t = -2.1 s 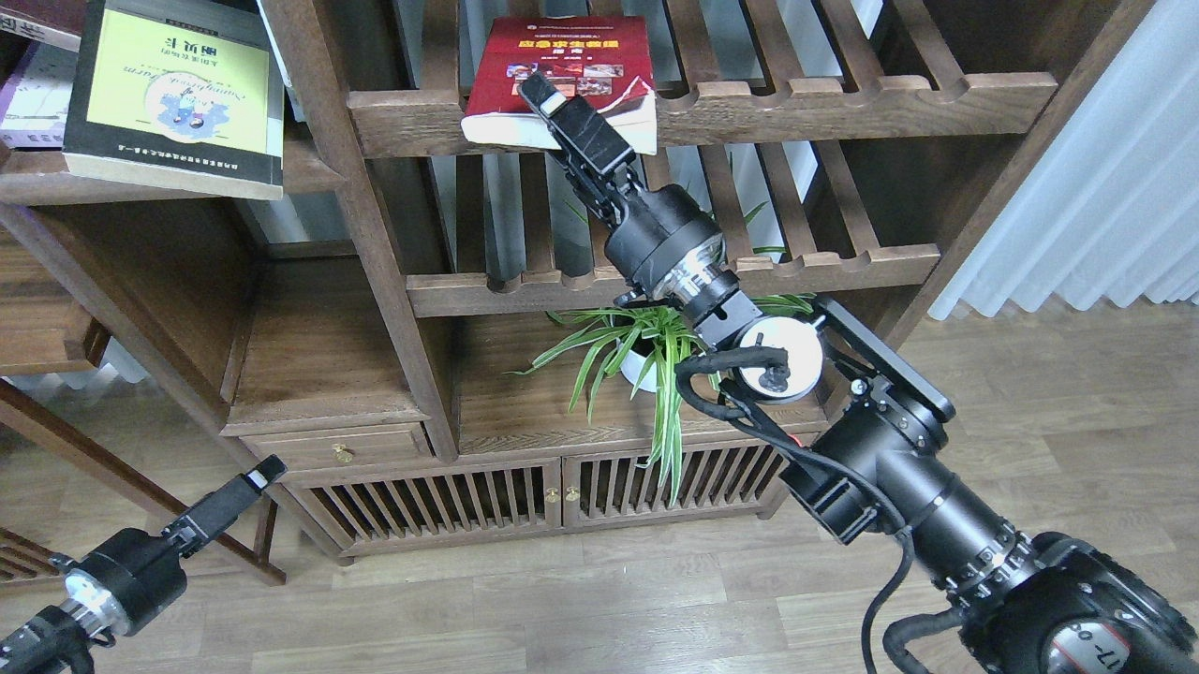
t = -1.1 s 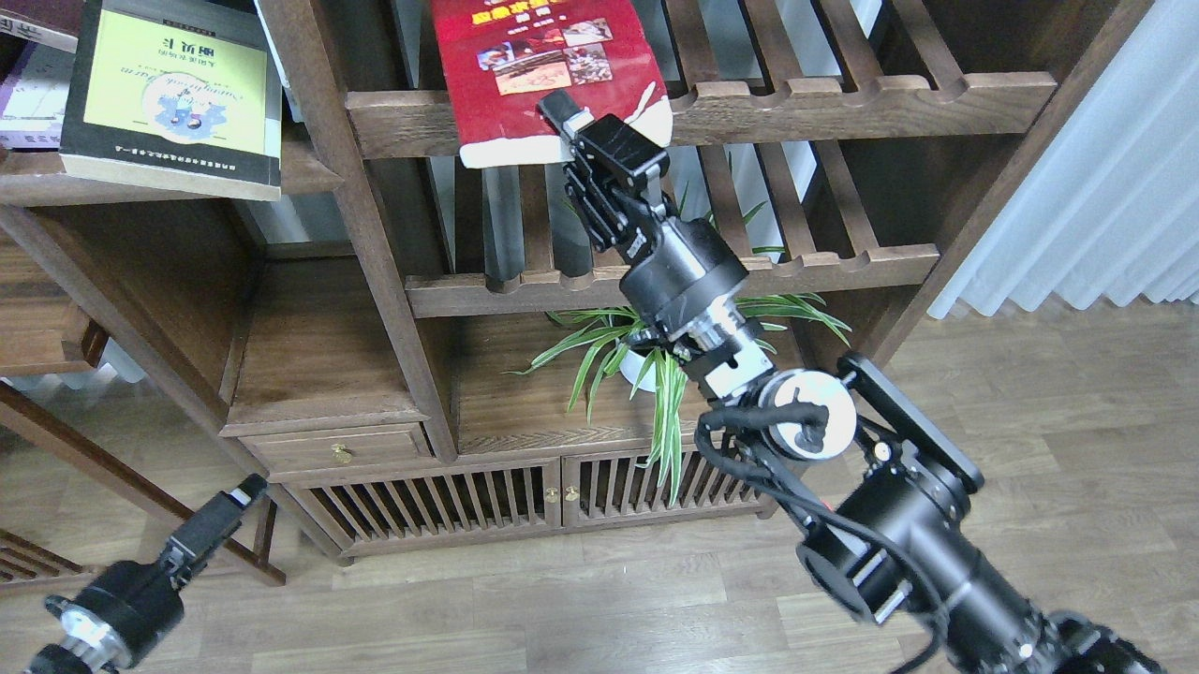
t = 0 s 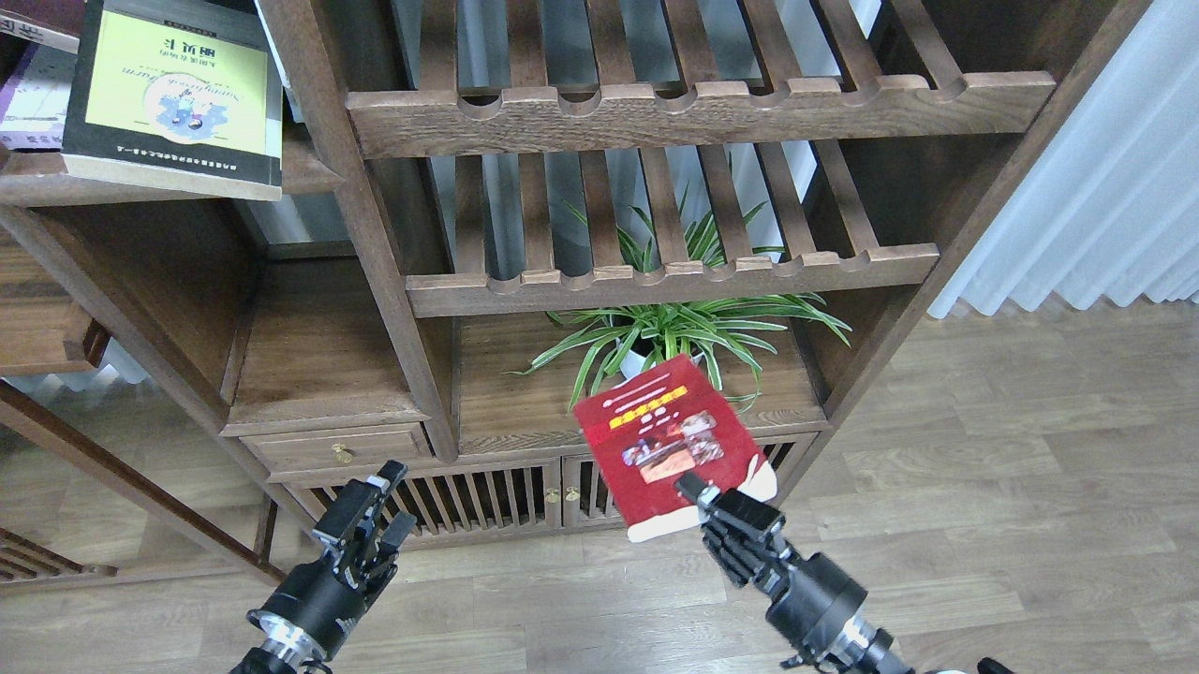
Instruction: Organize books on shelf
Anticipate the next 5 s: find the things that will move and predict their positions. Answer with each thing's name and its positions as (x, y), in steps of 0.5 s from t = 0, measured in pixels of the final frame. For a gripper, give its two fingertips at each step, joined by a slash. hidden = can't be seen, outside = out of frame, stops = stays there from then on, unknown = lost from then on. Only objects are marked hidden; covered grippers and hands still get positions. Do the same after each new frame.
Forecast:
red paperback book: (673, 446) (592, 502) (550, 542) (521, 542) (382, 409) (256, 255) (163, 93) (163, 27) (193, 15) (213, 35) (184, 73)
green and black book: (178, 94) (178, 94) (178, 94) (178, 94) (175, 95) (167, 66) hidden hidden hidden hidden hidden
robot's left gripper: (380, 493)/(447, 531) (451, 469)/(518, 512) (495, 506)/(541, 536) (518, 544)/(519, 545) (340, 431)/(341, 432) (230, 191)/(232, 193) outside outside outside outside outside/(137, 8)
robot's right gripper: (710, 427)/(707, 429) (595, 539)/(593, 542) (561, 572)/(559, 574) (543, 583)/(537, 589) (569, 576)/(513, 655) (573, 574)/(517, 651) (575, 569)/(519, 646) (575, 569)/(519, 646) (579, 565)/(523, 642) (582, 563)/(525, 638) (586, 559)/(528, 633)

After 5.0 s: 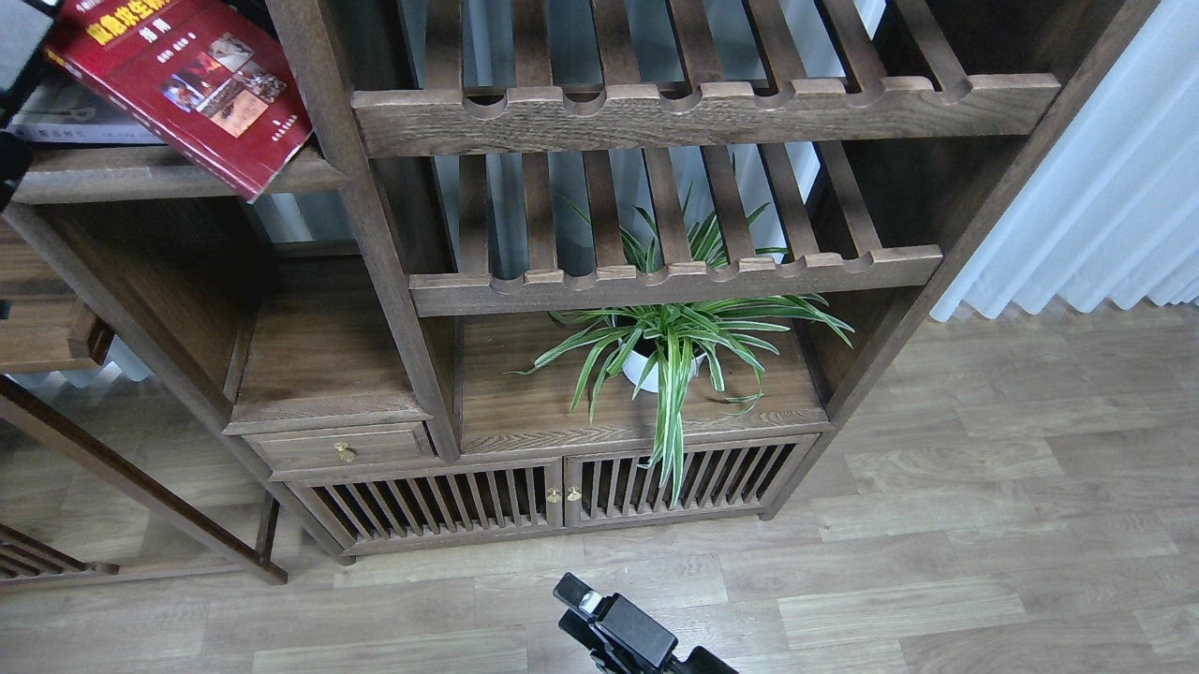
red paperback book: (184, 73) (184, 75) (187, 73) (125, 21) (161, 3) (195, 2) (205, 6) (132, 3) (117, 2) (182, 3) (201, 24)
robot's left gripper: outside/(136, 7) (27, 8)/(154, 94) (96, 4)/(96, 4) outside outside outside outside outside outside outside outside

